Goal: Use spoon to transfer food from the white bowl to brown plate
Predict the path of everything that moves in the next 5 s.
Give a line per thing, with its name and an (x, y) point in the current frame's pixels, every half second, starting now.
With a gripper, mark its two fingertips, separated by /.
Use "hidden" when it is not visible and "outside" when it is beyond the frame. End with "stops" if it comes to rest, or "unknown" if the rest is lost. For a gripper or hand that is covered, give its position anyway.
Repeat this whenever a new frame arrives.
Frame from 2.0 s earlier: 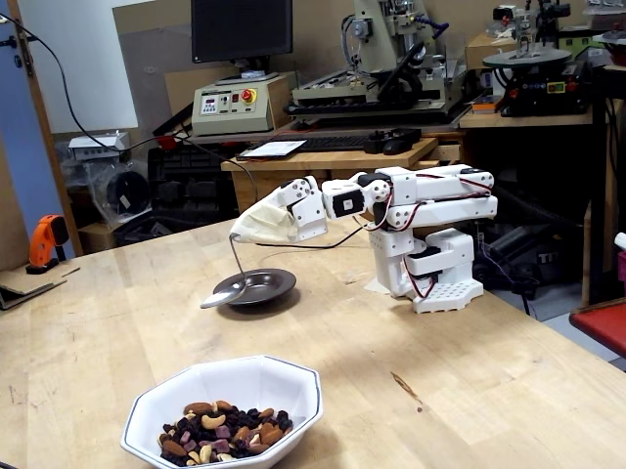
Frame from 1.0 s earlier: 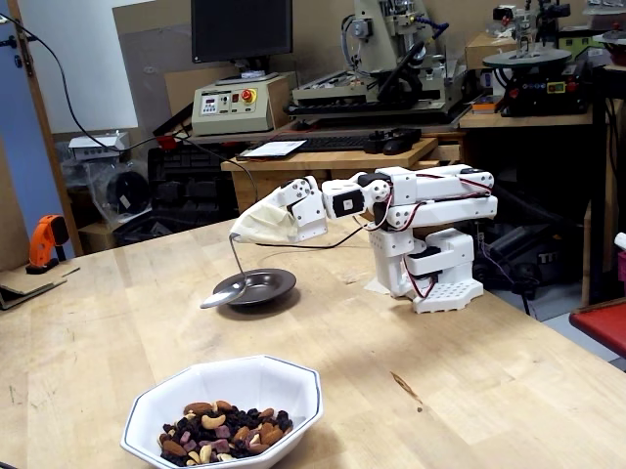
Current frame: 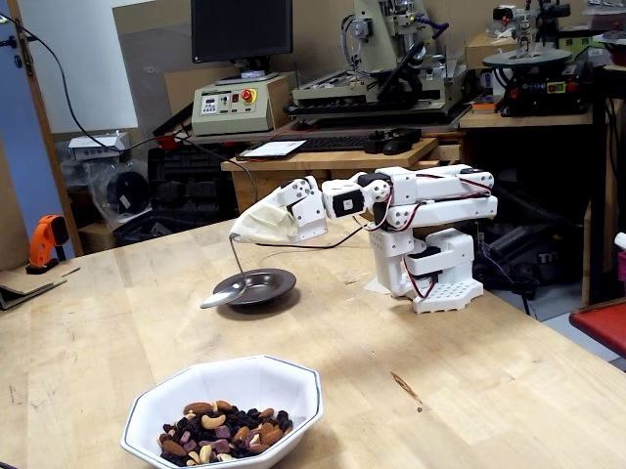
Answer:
bent metal spoon: (230, 283) (223, 259) (237, 227) (266, 190) (266, 235) (266, 280) (263, 306) (261, 336) (260, 371) (251, 384) (240, 391)
brown almond: (224, 405) (224, 405) (224, 405) (224, 405) (224, 405) (224, 405) (224, 405) (224, 405) (224, 405) (220, 407) (211, 414)
white taped gripper: (232, 233)/(235, 239) (228, 209)/(231, 216) (242, 175)/(245, 182) (267, 135)/(270, 142) (258, 178)/(262, 185) (248, 222)/(253, 228) (242, 251)/(248, 256) (237, 283)/(243, 288) (234, 323)/(240, 328) (224, 337)/(230, 342) (217, 339)/(222, 345)

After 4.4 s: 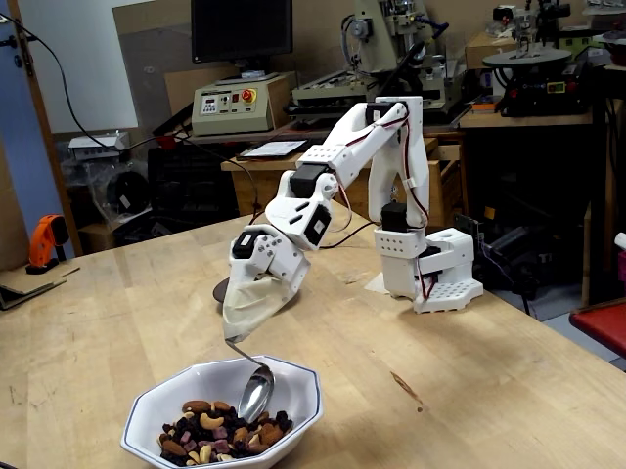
bent metal spoon: (253, 383) (242, 389) (231, 396) (224, 399) (223, 399) (223, 399) (217, 398) (205, 389) (186, 369) (170, 348) (169, 317)
brown almond: (222, 405) (213, 412) (203, 419) (199, 423) (201, 422) (204, 421) (202, 419) (192, 410) (171, 390) (155, 368) (160, 333)
brown almond: (197, 406) (190, 410) (183, 414) (180, 416) (181, 415) (183, 414) (184, 412) (172, 417) (139, 435) (113, 449) (113, 449)
white taped gripper: (226, 336)/(232, 341) (218, 339)/(224, 344) (211, 341)/(216, 347) (206, 343)/(211, 349) (206, 342)/(211, 348) (205, 341)/(210, 347) (199, 339)/(204, 345) (190, 330)/(195, 336) (178, 309)/(182, 316) (170, 286)/(173, 294) (175, 258)/(178, 266)

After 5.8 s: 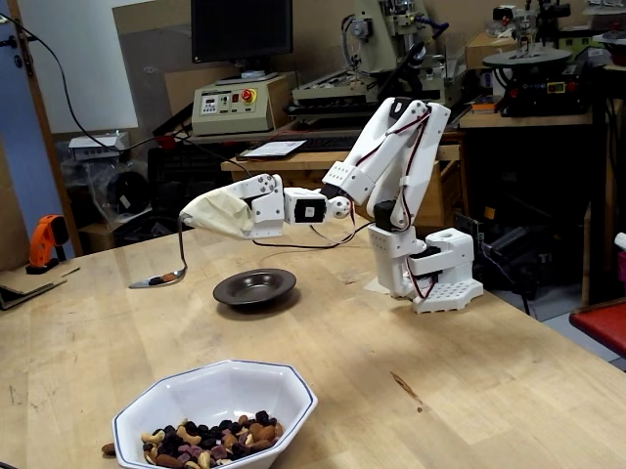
bent metal spoon: (166, 268) (158, 246) (181, 256) (193, 248) (206, 241) (219, 240) (224, 243) (224, 243) (230, 253) (239, 265) (241, 261)
brown almond: (167, 278) (159, 254) (184, 264) (196, 255) (209, 247) (222, 247) (227, 250) (227, 250) (233, 260) (241, 272) (241, 270)
white taped gripper: (182, 213)/(185, 221) (173, 197)/(176, 205) (192, 210)/(195, 218) (204, 201)/(207, 209) (217, 194)/(220, 202) (227, 194)/(229, 202) (229, 197)/(232, 205) (229, 197)/(232, 205) (231, 207)/(235, 215) (235, 220)/(239, 227) (238, 216)/(241, 223)

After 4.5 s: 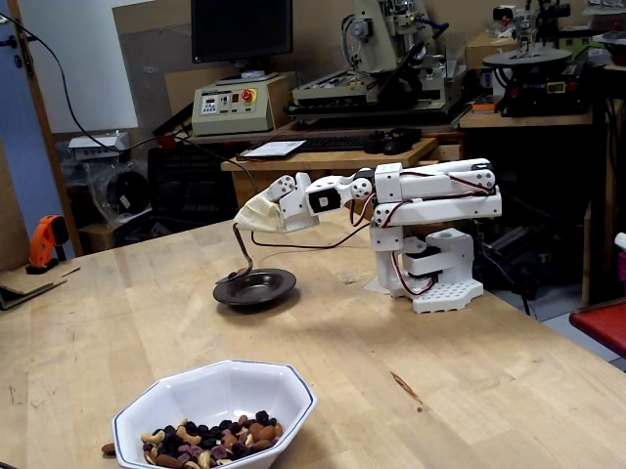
bent metal spoon: (239, 265) (241, 261) (247, 259) (254, 258) (259, 272) (257, 272) (255, 273) (253, 273) (251, 261) (256, 247) (264, 248)
brown almond: (241, 272) (241, 270) (245, 269) (251, 269) (259, 279) (258, 279) (256, 279) (255, 280) (251, 284) (246, 290) (246, 290)
white taped gripper: (235, 220)/(239, 227) (238, 216)/(241, 223) (243, 215)/(246, 222) (248, 215)/(251, 222) (253, 228)/(257, 234) (253, 228)/(257, 234) (251, 228)/(255, 235) (249, 228)/(252, 235) (248, 215)/(251, 222) (249, 201)/(252, 208) (253, 203)/(256, 210)

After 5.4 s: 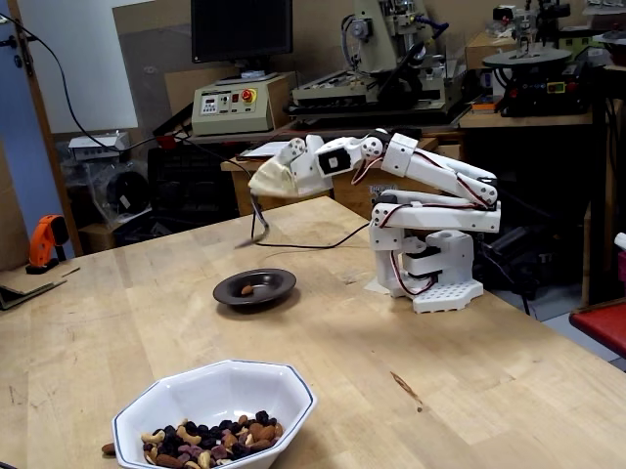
bent metal spoon: (255, 228) (250, 218) (254, 223) (259, 234) (261, 242) (258, 247) (257, 254) (257, 263) (257, 272) (257, 278) (257, 280)
white taped gripper: (249, 185)/(252, 191) (247, 173)/(250, 180) (249, 178)/(252, 185) (252, 188)/(255, 195) (252, 196)/(255, 203) (249, 201)/(252, 207) (247, 207)/(250, 214) (246, 215)/(250, 222) (246, 223)/(250, 229) (246, 227)/(250, 234) (246, 229)/(250, 235)

